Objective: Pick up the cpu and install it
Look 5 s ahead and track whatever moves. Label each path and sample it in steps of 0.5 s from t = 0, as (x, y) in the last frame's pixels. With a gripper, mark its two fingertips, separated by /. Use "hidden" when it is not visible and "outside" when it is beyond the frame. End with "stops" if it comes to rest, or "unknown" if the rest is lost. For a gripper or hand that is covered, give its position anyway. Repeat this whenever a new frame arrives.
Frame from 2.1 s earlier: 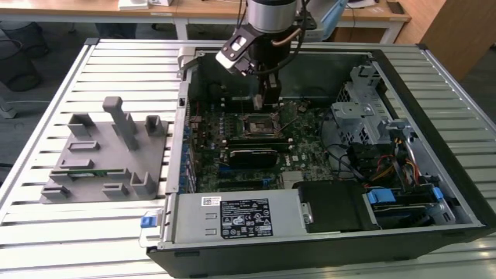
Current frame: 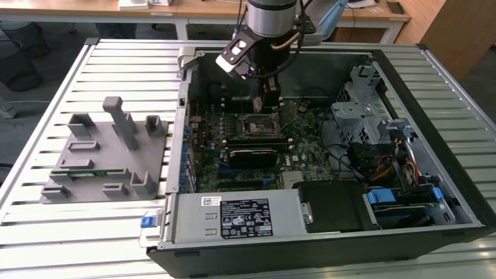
square silver CPU: (264, 104) (264, 105) (264, 105) (264, 106) (263, 107) (263, 108) (263, 109) (263, 110) (263, 111) stops
gripper: (265, 115)/(263, 101) (265, 116)/(262, 102) (265, 116)/(262, 102) (265, 117)/(262, 103) (265, 118)/(262, 104) (265, 119)/(262, 105) (265, 121)/(262, 106) (265, 122)/(262, 108) (265, 122)/(262, 108) stops

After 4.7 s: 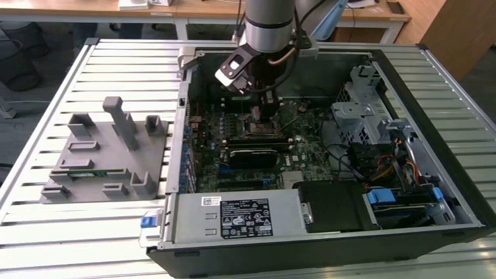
square silver CPU: (262, 113) (262, 115) (261, 117) (261, 119) (260, 121) stops
gripper: (263, 124)/(261, 110) (263, 126)/(260, 112) (263, 128)/(260, 114) (262, 130)/(260, 117) (262, 132)/(259, 118) (261, 133)/(259, 119) stops

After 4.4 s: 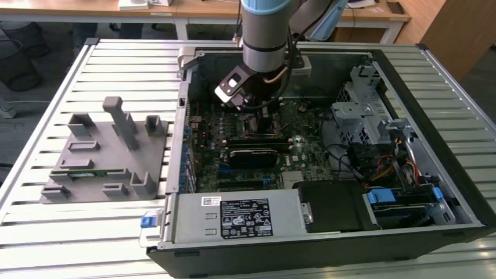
gripper: (260, 135)/(258, 121) (260, 135)/(258, 122) (260, 136)/(258, 122) (260, 136)/(258, 121) (261, 137)/(258, 119) (261, 135)/(258, 118) (260, 131)/(259, 120) (260, 127)/(259, 122) (260, 124)/(260, 123) stops

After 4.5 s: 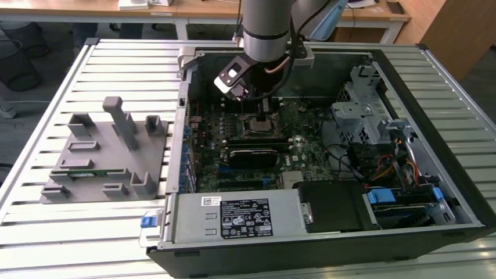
gripper: (260, 123)/(260, 122) (260, 122)/(260, 121) (260, 120)/(260, 120) (261, 119)/(261, 118) (261, 116)/(261, 116) (261, 115)/(261, 114) (262, 118)/(262, 118) (262, 118)/(261, 118) (262, 113)/(262, 113) (264, 111)/(264, 111) (268, 111)/(268, 111)

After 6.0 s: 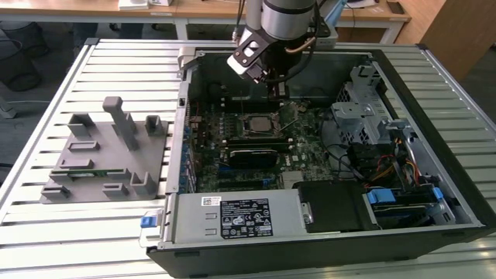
gripper: (270, 108)/(270, 108) (273, 107)/(273, 107) (276, 107)/(276, 107) (278, 107)/(278, 107) (281, 107)/(281, 107) (284, 107)/(284, 107) (287, 108)/(287, 107) (290, 108)/(290, 108) (291, 108)/(291, 108) (293, 109)/(293, 108) (295, 109)/(295, 108)

